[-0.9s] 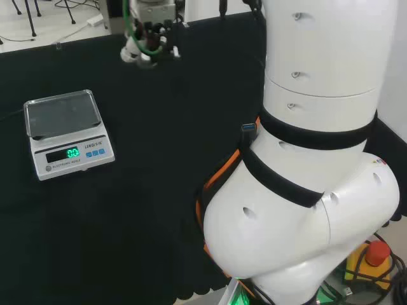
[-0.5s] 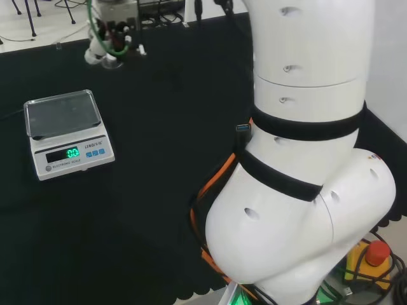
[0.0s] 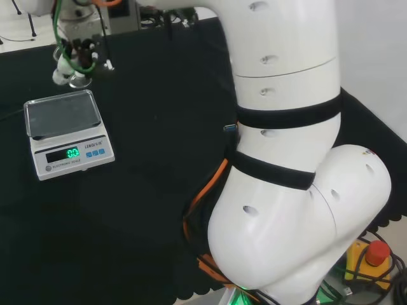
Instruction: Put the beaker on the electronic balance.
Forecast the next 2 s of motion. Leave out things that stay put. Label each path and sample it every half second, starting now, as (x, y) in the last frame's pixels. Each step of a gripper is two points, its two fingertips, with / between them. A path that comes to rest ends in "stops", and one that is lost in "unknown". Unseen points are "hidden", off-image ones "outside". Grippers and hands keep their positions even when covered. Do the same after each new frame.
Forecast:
clear glass beaker: (74, 69) (57, 90) (58, 97) (62, 102) (63, 105)
robot gripper: (60, 78)/(86, 71) (43, 100)/(69, 93) (45, 107)/(71, 100) (49, 112)/(74, 105) (46, 107)/(79, 100)

